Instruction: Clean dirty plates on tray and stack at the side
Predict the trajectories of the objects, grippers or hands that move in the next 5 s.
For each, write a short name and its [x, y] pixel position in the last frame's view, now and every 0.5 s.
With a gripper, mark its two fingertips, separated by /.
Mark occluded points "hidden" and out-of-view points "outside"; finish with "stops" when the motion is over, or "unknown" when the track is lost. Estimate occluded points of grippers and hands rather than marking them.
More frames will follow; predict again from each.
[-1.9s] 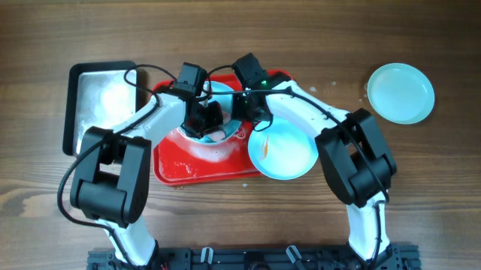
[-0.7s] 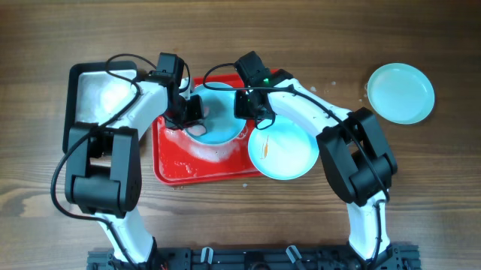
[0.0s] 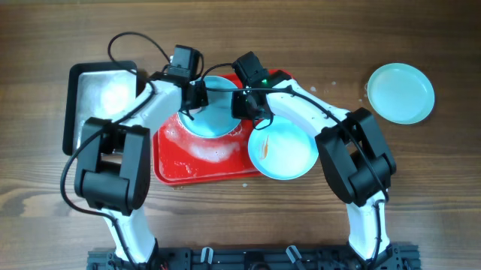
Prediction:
light blue plate: [210, 107] [209, 115] [208, 118] [205, 113] [208, 120] [210, 119] [210, 111] [206, 127] [205, 124] [204, 122] [208, 126]
pink sponge: [192, 103] [195, 117] [192, 123] [185, 116] [193, 132] [197, 128] [195, 108] [184, 131] [184, 131] [181, 120] [188, 129]
robot's left gripper: [193, 99]/[193, 99] [190, 117]/[190, 117] [196, 121]/[196, 121] [176, 111]/[176, 111] [188, 140]/[188, 140] [199, 118]/[199, 118] [192, 104]/[192, 104] [187, 133]/[187, 133] [187, 148]/[187, 148] [177, 108]/[177, 108] [186, 123]/[186, 123]
robot's right gripper: [241, 114]/[241, 114] [239, 117]/[239, 117] [239, 116]/[239, 116] [234, 118]/[234, 118] [236, 119]/[236, 119] [241, 114]/[242, 114] [238, 116]/[239, 116] [235, 120]/[236, 120] stops

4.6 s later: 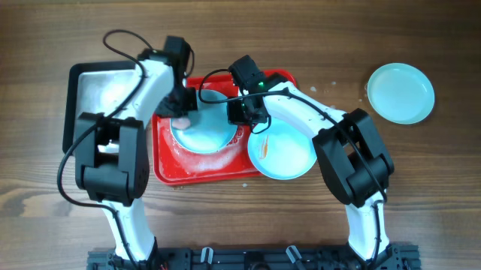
light blue plate: [204, 121] [209, 127] [214, 133] [206, 122] [213, 116] [227, 102] [242, 89] [243, 82] [244, 80] [242, 81] [242, 75]
pink sponge: [180, 117] [190, 132] [199, 146] [190, 136] [147, 98] [143, 98] [139, 97] [138, 96] [138, 95] [149, 93] [156, 92]
robot's left gripper: [182, 116]/[182, 116] [186, 124]/[186, 124] [202, 151]/[202, 151] [194, 137]/[194, 137] [147, 100]/[148, 100] [138, 101]/[138, 101] [138, 97]/[138, 97] [138, 96]/[138, 96] [138, 96]/[138, 96] [151, 93]/[152, 93] [158, 93]/[158, 93]
robot's right gripper: [235, 120]/[236, 120] [235, 120]/[236, 120] [240, 119]/[240, 119] [236, 119]/[236, 119] [244, 110]/[245, 110] [267, 69]/[268, 69] [260, 74]/[261, 74] [256, 72]/[256, 71] [259, 63]/[259, 63] [261, 67]/[261, 67] [257, 67]/[257, 67]

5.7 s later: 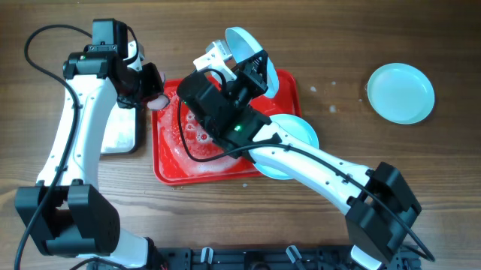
light blue plate: [252, 62] [252, 62] [244, 72] [251, 76] [293, 62] [317, 65] [344, 73] [370, 82] [397, 92] stops
robot's right gripper: [264, 53]/[264, 52] [264, 53]/[264, 52] [264, 57]/[264, 57] [266, 68]/[267, 68] [317, 71]/[317, 71] [334, 75]/[334, 76] [452, 99]/[453, 99] [432, 115]/[432, 115] [410, 92]/[426, 111] [306, 112]/[322, 117] [316, 152]/[325, 155]

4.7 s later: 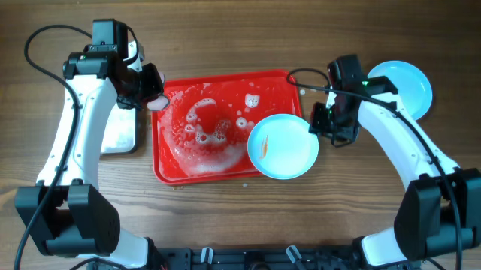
light blue plate with orange smear: [283, 146] [286, 146] [257, 141] [235, 134] [227, 123] [227, 122] [224, 121] [222, 121] [220, 121] [220, 121] [226, 122]
pink sponge: [158, 92] [159, 92] [168, 95] [185, 102] [212, 119] [210, 128] [210, 124] [206, 122] [203, 120] [203, 120] [214, 122]
robot's left gripper: [157, 92]/[157, 92] [159, 93]/[159, 93] [165, 92]/[165, 92] [190, 103]/[190, 103] [215, 120]/[215, 120] [214, 124]/[214, 124] [203, 121]/[203, 121] [209, 129]/[209, 129] [201, 119]/[201, 119] [197, 117]/[197, 117] [224, 126]/[224, 126]
robot's right gripper: [311, 133]/[325, 136] [320, 151]/[320, 152] [294, 125]/[294, 125] [264, 128]/[265, 128] [258, 125]/[258, 125] [258, 125]/[259, 125] [256, 126]/[257, 126] [252, 126]/[252, 126] [252, 126]/[253, 126] [252, 126]/[253, 126] [258, 124]/[259, 124]

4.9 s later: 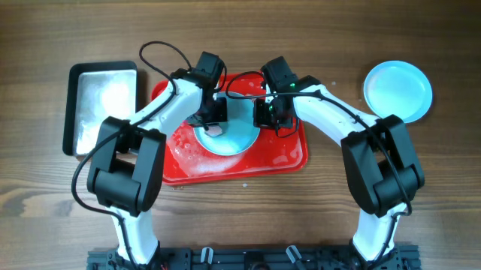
light blue plate with orange smear: [227, 123] [222, 120] [216, 127] [219, 131] [217, 122] [206, 110] [222, 107] [230, 108] [234, 109] stops
pink sponge: [213, 124] [216, 115] [195, 124] [201, 138] [198, 126] [191, 114] [201, 110] [210, 111] [214, 113] [214, 113] [221, 122]
robot's left gripper: [217, 124]/[217, 124] [217, 116]/[217, 116] [192, 123]/[192, 123] [213, 149]/[213, 149] [197, 126]/[197, 126] [183, 109]/[183, 109] [197, 110]/[197, 110] [215, 115]/[215, 115] [215, 115]/[216, 115] [215, 116]/[215, 116] [218, 109]/[218, 109]
robot's right gripper: [258, 124]/[258, 124] [255, 124]/[255, 124] [251, 125]/[251, 125] [252, 126]/[252, 126] [251, 126]/[251, 126] [252, 125]/[253, 125] [236, 106]/[249, 106] [251, 103]/[267, 105] [261, 109]/[274, 112] [265, 114]/[265, 114] [266, 113]/[267, 113]

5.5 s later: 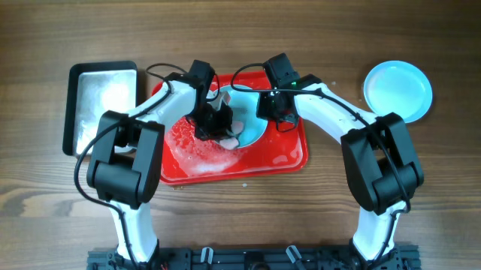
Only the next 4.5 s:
light blue plate with orange smear: [235, 116] [229, 104] [227, 110] [227, 110] [227, 111] [226, 113] [222, 108] [218, 116] [222, 118] [228, 119]
pink sponge: [232, 135] [215, 115] [207, 110] [210, 112] [210, 113] [206, 118] [204, 113] [194, 122] [185, 114] [175, 102]
robot's left gripper: [233, 139]/[233, 139] [215, 116]/[215, 116] [195, 93]/[195, 93] [211, 109]/[211, 109] [210, 120]/[210, 120] [206, 139]/[206, 139] [202, 109]/[202, 109] [191, 132]/[191, 132] [180, 102]/[180, 102] [175, 100]/[175, 100]
robot's right gripper: [265, 114]/[266, 114] [260, 115]/[260, 115] [259, 116]/[259, 116] [259, 116]/[259, 116] [259, 116]/[259, 117] [256, 118]/[256, 118] [257, 115]/[257, 115] [248, 117]/[249, 117] [255, 115]/[256, 115] [272, 105]/[283, 105]

